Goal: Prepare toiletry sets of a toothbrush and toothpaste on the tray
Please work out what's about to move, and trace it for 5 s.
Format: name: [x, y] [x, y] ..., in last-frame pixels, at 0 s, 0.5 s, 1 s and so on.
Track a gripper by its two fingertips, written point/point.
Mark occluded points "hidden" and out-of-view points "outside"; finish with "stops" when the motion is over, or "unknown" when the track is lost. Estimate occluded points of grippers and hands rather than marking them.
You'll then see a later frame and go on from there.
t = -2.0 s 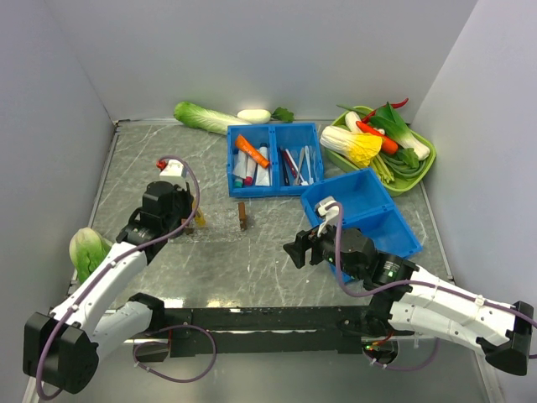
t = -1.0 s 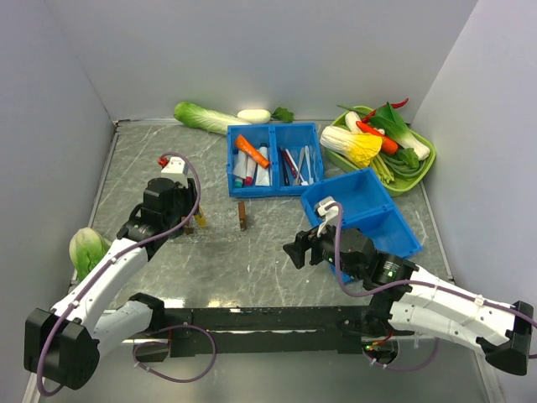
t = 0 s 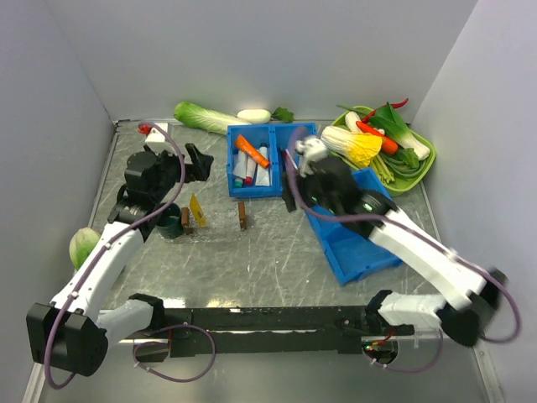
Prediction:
orange toothpaste tube: [252, 151] [252, 151] [252, 151] [252, 152] hidden [254, 155] [254, 155] [250, 152] [257, 143] [264, 175] [268, 200]
robot's left gripper: [185, 155]/[212, 156] [181, 157]/[208, 157] [179, 157]/[207, 157] [180, 158]/[207, 157] [180, 157]/[207, 157] [179, 157]/[206, 157] [179, 157]/[207, 157] [182, 157]/[209, 158] [192, 154]/[217, 159] [234, 172]/[248, 180] [256, 194]/[264, 201]
robot's right gripper: [282, 195]/[305, 184] [239, 158]/[254, 146] [247, 160]/[260, 148] [249, 166]/[261, 153] [252, 165]/[262, 153] [255, 162]/[262, 155] [257, 161]/[259, 158] [253, 159]/[255, 157] [260, 152]/[262, 150] [264, 208]/[266, 206] [276, 211]/[278, 209]

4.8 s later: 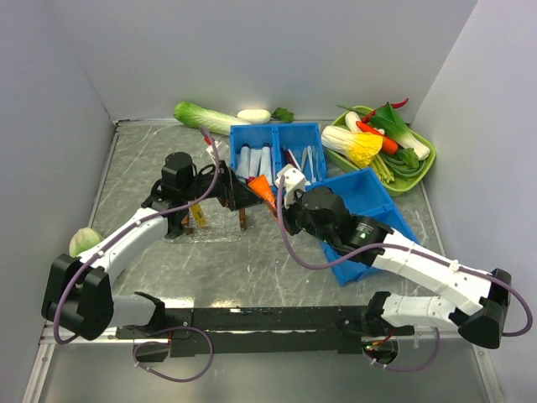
orange toothpaste tube: [268, 196] [268, 207] [268, 212] [269, 219] [270, 226] [270, 231] [266, 226] [257, 214] [242, 201] [228, 200] [215, 200]
robot's left gripper: [254, 191]/[263, 199] [258, 193]/[263, 199] [260, 195]/[260, 195] [261, 200]/[261, 200] [267, 212]/[267, 212] [268, 216]/[268, 216] [268, 216]/[268, 216] [267, 214]/[267, 214] [230, 188]/[230, 188] [207, 181]/[207, 181] [209, 184]/[209, 184]
robot's right gripper: [275, 211]/[277, 208] [271, 217]/[273, 215] [269, 219]/[272, 217] [265, 229]/[285, 209] [265, 243]/[278, 223] [263, 249]/[273, 234] [266, 244]/[268, 239] [265, 243]/[275, 231] [292, 238]/[311, 223] [308, 238]/[329, 224] [308, 238]/[330, 225]

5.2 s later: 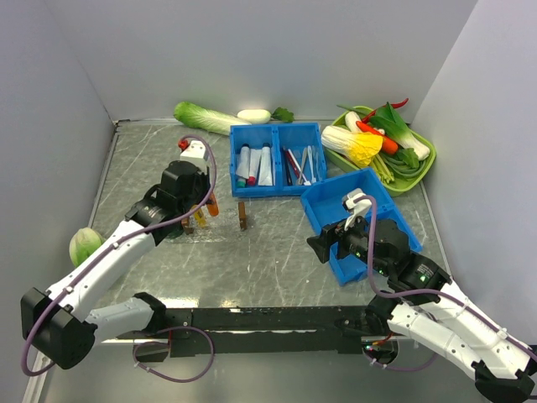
robot's left gripper: [209, 184]/[209, 184] [210, 186]/[210, 186] [210, 187]/[210, 187] [211, 188]/[211, 188] [210, 190]/[210, 190] [210, 191]/[210, 191] [211, 193]/[211, 193] [211, 194]/[211, 194] [208, 194]/[213, 194] [204, 192]/[216, 194] [195, 183]/[217, 186]

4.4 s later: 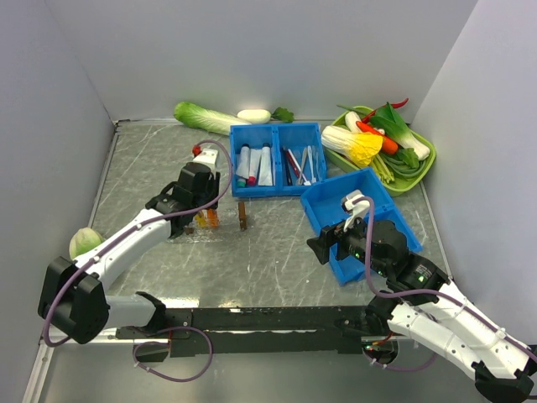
dark red toothbrush: [294, 167] [294, 167] [294, 167] [294, 167] [294, 167] [294, 167] [294, 167] [296, 167] [297, 166] [298, 156] [297, 150]
robot's left gripper: [205, 192]/[216, 194] [198, 184]/[216, 187] [178, 168]/[206, 166] [168, 163]/[196, 160] [163, 164]/[192, 160] [163, 164]/[192, 161] [163, 164]/[191, 161] [162, 165]/[190, 161] [163, 165]/[191, 161] [168, 164]/[195, 162] [171, 163]/[198, 162]
robot's right gripper: [308, 240]/[330, 226] [309, 239]/[331, 226] [323, 226]/[347, 218] [309, 186]/[326, 182] [292, 165]/[303, 162] [290, 170]/[299, 168] [292, 170]/[299, 167] [292, 170]/[294, 169] [294, 170]/[296, 169] [296, 148]/[298, 147] [294, 145]/[296, 145]

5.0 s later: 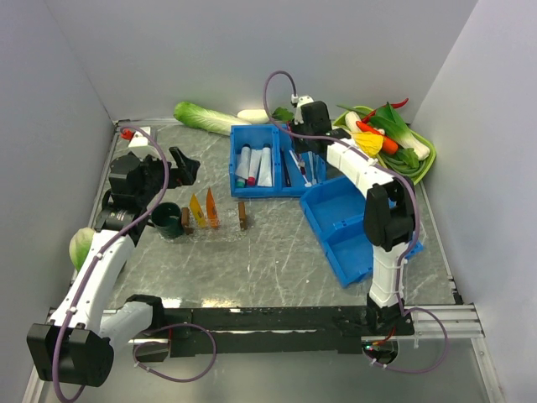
dark red toothbrush: [296, 150] [299, 145] [299, 144] [290, 170] [284, 198] [283, 219] [282, 222] [275, 214] [265, 203] [260, 198] [260, 198]
robot's left gripper: [171, 163]/[198, 162] [174, 163]/[200, 163] [175, 163]/[201, 163] [200, 164]/[219, 170] [248, 183]/[255, 192] [262, 197]/[268, 202] [268, 202]/[269, 202] [263, 196]/[263, 196] [242, 187]/[242, 188] [231, 183]/[231, 183] [232, 185]/[232, 185]
robot's right gripper: [294, 145]/[296, 145] [300, 144]/[302, 144] [300, 133]/[302, 134] [296, 146]/[297, 145] [281, 205]/[283, 204] [280, 219]/[282, 217] [279, 222]/[281, 221] [277, 224]/[297, 208] [289, 213]/[308, 207] [282, 212]/[291, 208] [284, 209]/[290, 205]

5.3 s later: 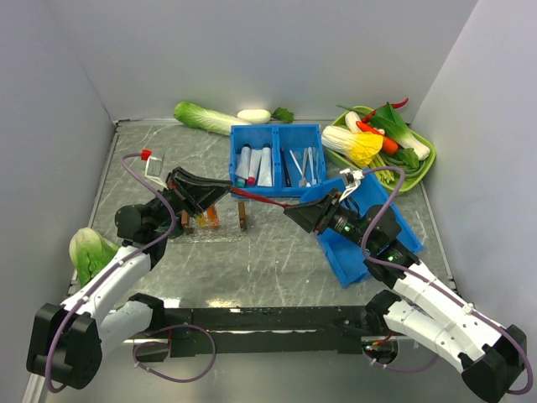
dark red toothbrush: [260, 198] [263, 198] [276, 196] [281, 221] [271, 248] [264, 254] [264, 238] [263, 236] [262, 234] [274, 210] [285, 186]
robot's left gripper: [232, 185]/[232, 185] [234, 184]/[234, 184] [230, 172]/[240, 193] [256, 195]/[262, 223] [282, 245]/[280, 258] [284, 255]/[284, 255] [280, 231]/[280, 231] [278, 226]/[278, 226] [277, 224]/[277, 225] [260, 204]/[279, 225] [178, 137]/[206, 138]
robot's right gripper: [285, 208]/[289, 206] [290, 208]/[290, 208] [310, 199]/[310, 199] [307, 226]/[307, 226] [296, 240]/[296, 240] [292, 244]/[296, 239] [286, 218]/[299, 213] [279, 206]/[289, 204] [277, 206]/[280, 205] [287, 197]/[290, 196] [287, 166]/[290, 165]

